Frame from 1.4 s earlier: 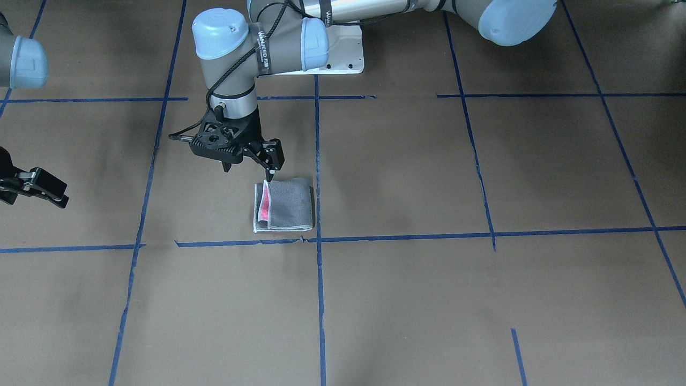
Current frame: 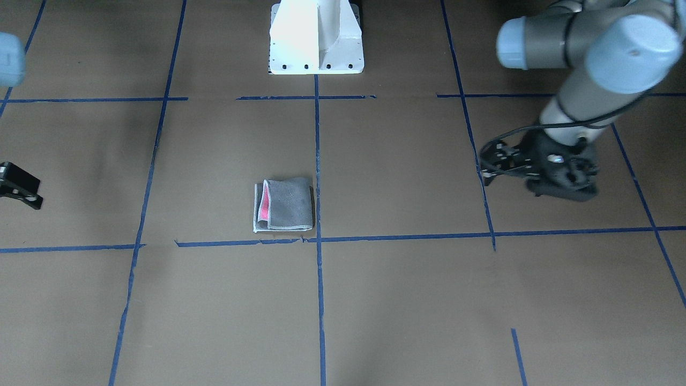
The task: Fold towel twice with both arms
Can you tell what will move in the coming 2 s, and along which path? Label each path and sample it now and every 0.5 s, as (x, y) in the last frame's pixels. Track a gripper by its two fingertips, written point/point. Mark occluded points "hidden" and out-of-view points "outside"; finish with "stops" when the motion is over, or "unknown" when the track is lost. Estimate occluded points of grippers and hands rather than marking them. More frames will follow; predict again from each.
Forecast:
robot's left gripper: (536, 193)/(489, 183) (634, 166)/(589, 157) outside/(681, 159) outside outside
robot's right gripper: (37, 204)/outside outside outside stops

